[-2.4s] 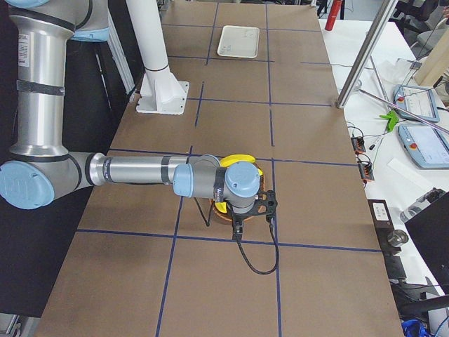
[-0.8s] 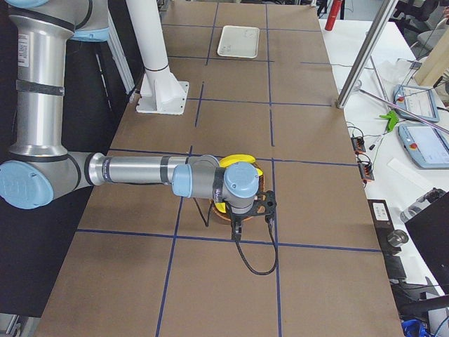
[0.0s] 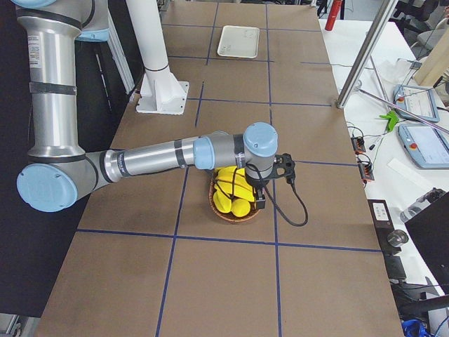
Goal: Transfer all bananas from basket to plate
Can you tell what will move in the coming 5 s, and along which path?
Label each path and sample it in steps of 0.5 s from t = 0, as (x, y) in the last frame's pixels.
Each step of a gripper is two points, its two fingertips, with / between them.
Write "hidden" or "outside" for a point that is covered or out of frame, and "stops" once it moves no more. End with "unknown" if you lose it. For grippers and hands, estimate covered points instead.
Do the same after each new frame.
curved yellow banana: hidden hidden hidden (235, 161) (235, 161) (235, 161) (235, 161) (236, 154) (240, 142) (254, 110) (245, 90)
robot's left gripper: outside outside outside outside outside outside outside outside outside outside/(263, 2) (265, 20)/(269, 21)
robot's right gripper: (253, 181)/(257, 205) (253, 153)/(259, 174) (252, 134)/(257, 152) (243, 134)/(248, 150) (232, 143)/(238, 159) (227, 151)/(233, 165) (228, 155)/(232, 165) (228, 156)/(230, 161) (234, 137)/(236, 143) (247, 102)/(247, 108) (241, 83)/(240, 90)

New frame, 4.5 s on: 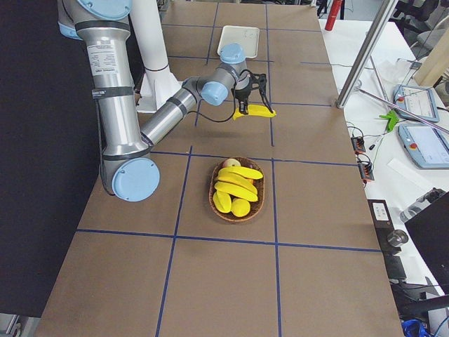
curved yellow banana: (255, 111) (245, 91) (235, 71) (233, 64) (232, 61) (232, 61) (233, 61) (234, 61) (236, 61) (237, 56) (239, 42)
robot's left gripper: outside/(262, 1) (265, 19)/(269, 20) (260, 37)/(267, 34) (248, 55)/(256, 50) (236, 66)/(244, 61) (232, 70)/(238, 66) (232, 68)/(238, 64) (233, 67)/(236, 65) (234, 67)/(236, 65) (244, 64)/(246, 63) (252, 43)/(254, 44)
robot's right gripper: (247, 103)/(247, 109) (242, 83)/(241, 90) (224, 65)/(223, 72) (221, 59)/(220, 66) (221, 57)/(220, 64) (221, 57)/(221, 64) (222, 57)/(221, 64) (222, 57)/(221, 64) (221, 53)/(221, 68) (223, 51)/(222, 69) (237, 63)/(236, 80)

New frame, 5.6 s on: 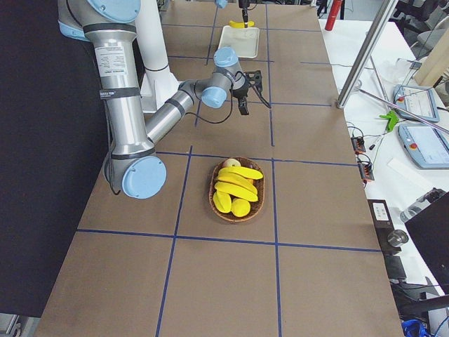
robot's left gripper: (245, 28)/(245, 29) (245, 28)/(245, 30) (246, 29)/(247, 31) (246, 27)/(248, 31) (249, 29)/(251, 31) stops
robot's right gripper: (246, 97)/(247, 113) (248, 102)/(249, 119) (249, 106)/(251, 123) (248, 115)/(250, 132) (239, 142)/(243, 159) (236, 152)/(235, 170) (235, 166)/(233, 181) (232, 171)/(231, 182) stops

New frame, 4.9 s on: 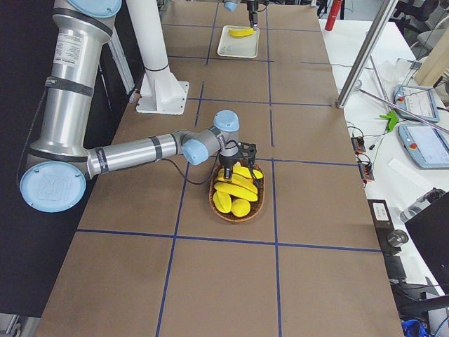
thick yellow banana: (238, 181) (245, 168) (252, 154) (261, 128) (263, 103) (253, 87) (244, 72) (239, 65) (239, 65) (240, 64) (243, 59)
robot's left gripper: (251, 30)/(254, 32) (252, 30)/(255, 32) (254, 31)/(257, 33) (260, 43)/(265, 43) (262, 45)/(271, 42) (256, 53)/(265, 49) (246, 62)/(255, 59) (239, 67)/(247, 64) (239, 69)/(243, 67) (240, 67)/(242, 66) (247, 62)/(249, 62)
robot's right gripper: (230, 173)/(230, 180) (233, 165)/(232, 172) (239, 148)/(238, 157) (253, 116)/(251, 124) (247, 82)/(246, 89) (229, 61)/(228, 68) (227, 59)/(226, 66) (227, 59)/(226, 66) (227, 59)/(226, 66) (227, 55)/(226, 66) (227, 49)/(226, 67)

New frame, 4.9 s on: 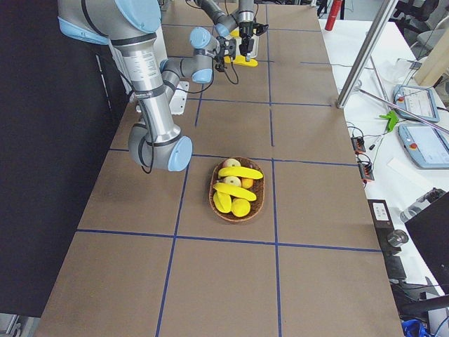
thick yellow banana: (243, 61) (243, 49) (243, 38) (242, 37) (242, 40) (241, 42) stops
robot's left gripper: (245, 64)/(247, 63) (254, 51)/(256, 51) (248, 38)/(249, 39) (244, 33)/(245, 36) (244, 31)/(245, 34) (249, 38)/(253, 36) (249, 42)/(254, 40) stops
robot's right gripper: (226, 49)/(226, 67) (231, 49)/(231, 67) (242, 58)/(241, 76) (245, 61)/(244, 79) (253, 71)/(250, 89) (249, 108)/(245, 126) (235, 140)/(230, 158) (227, 153)/(222, 170) (224, 158)/(219, 175) (227, 162)/(221, 179) (229, 165)/(225, 179)

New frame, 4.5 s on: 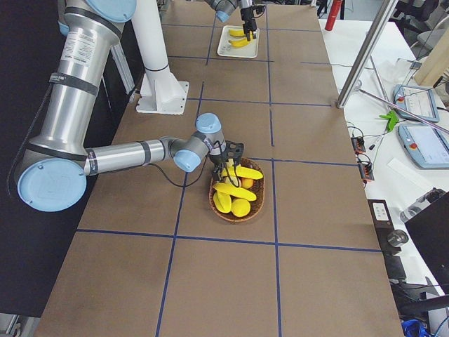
straighter yellow banana: (241, 171) (243, 173) (245, 174) (252, 153) (259, 124) (255, 82) (250, 66) (246, 62) (243, 60) stops
robot's left gripper: (249, 43)/(254, 41) (248, 42)/(253, 41) (248, 42)/(253, 40) (248, 42)/(253, 40) (249, 44)/(254, 41) (252, 47)/(260, 42) (252, 52)/(262, 45) (245, 61)/(254, 54) (237, 68)/(246, 61) (238, 69)/(243, 65) (240, 68)/(244, 65)
robot's right gripper: (226, 162)/(221, 179) (229, 165)/(225, 179) (231, 170)/(229, 176) (236, 151)/(235, 158) (249, 108)/(247, 115) (243, 72)/(242, 79) (232, 60)/(231, 66) (229, 58)/(228, 64) (228, 57)/(227, 64) (228, 57)/(227, 64) (228, 53)/(226, 66)

